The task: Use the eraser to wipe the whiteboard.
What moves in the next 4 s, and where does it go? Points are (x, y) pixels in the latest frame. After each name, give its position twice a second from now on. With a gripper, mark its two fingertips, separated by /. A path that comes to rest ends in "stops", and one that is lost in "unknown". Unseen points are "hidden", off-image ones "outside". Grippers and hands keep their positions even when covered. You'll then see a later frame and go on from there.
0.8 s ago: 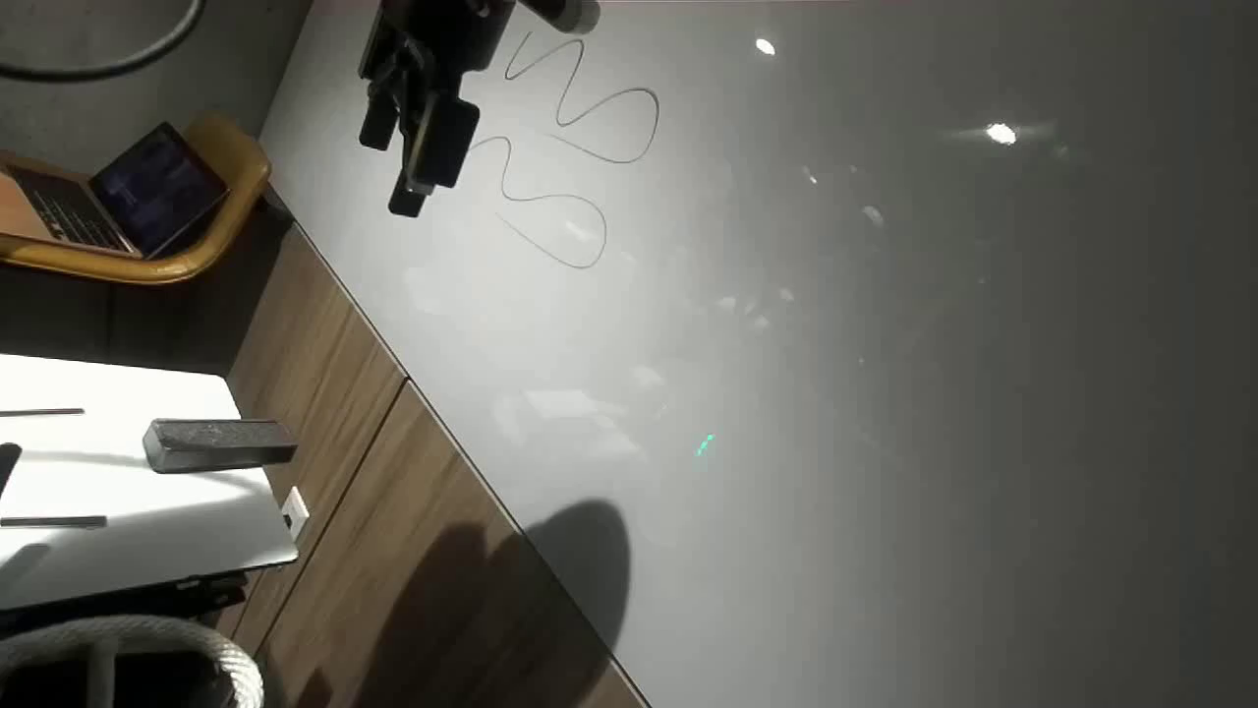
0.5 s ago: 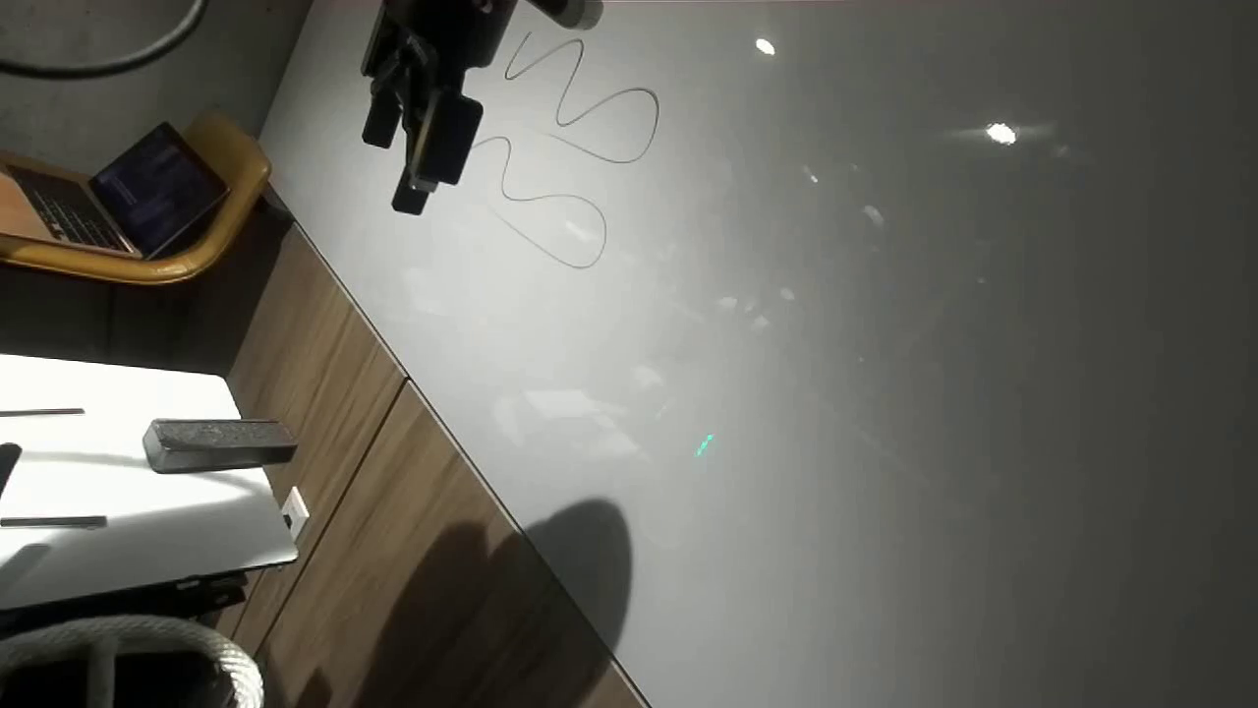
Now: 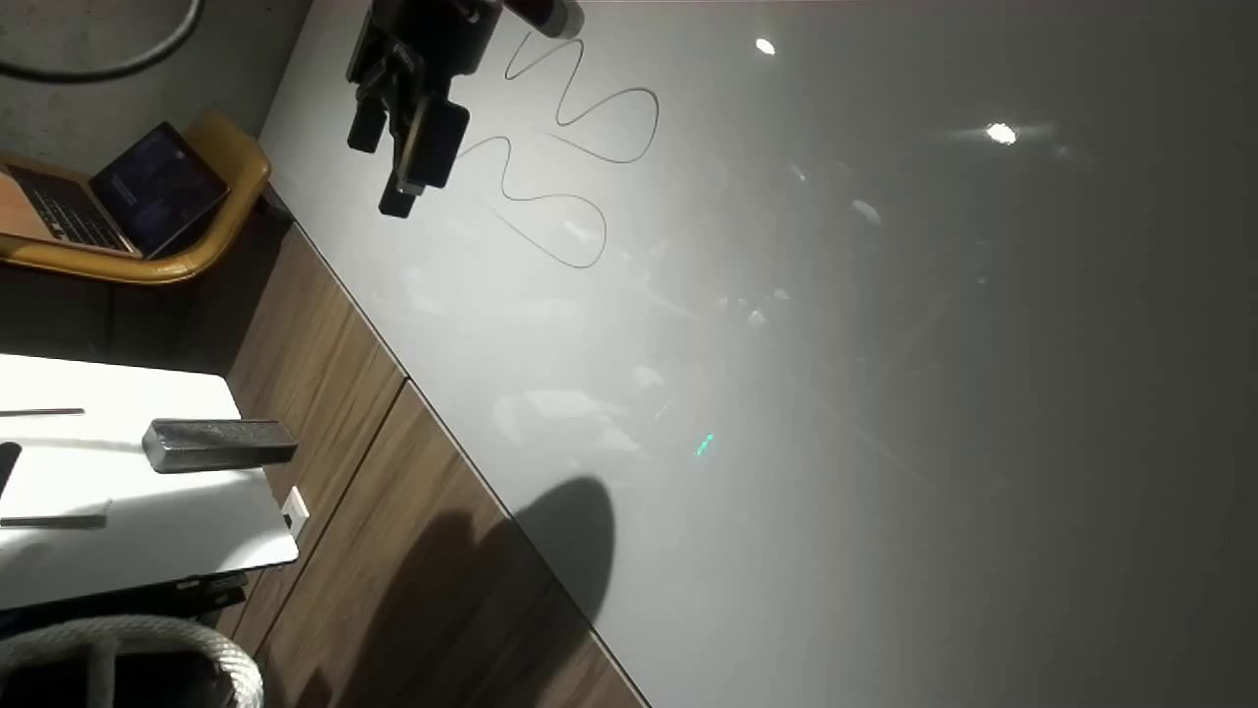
gripper: (391, 213)/(360, 155) (366, 256)/(331, 208) (322, 346)/(293, 296) (276, 382)/(247, 330) (254, 424)/(219, 372) (237, 451)/(199, 401) (229, 458)/(192, 409) (221, 462)/(185, 413) (211, 454)/(190, 426)

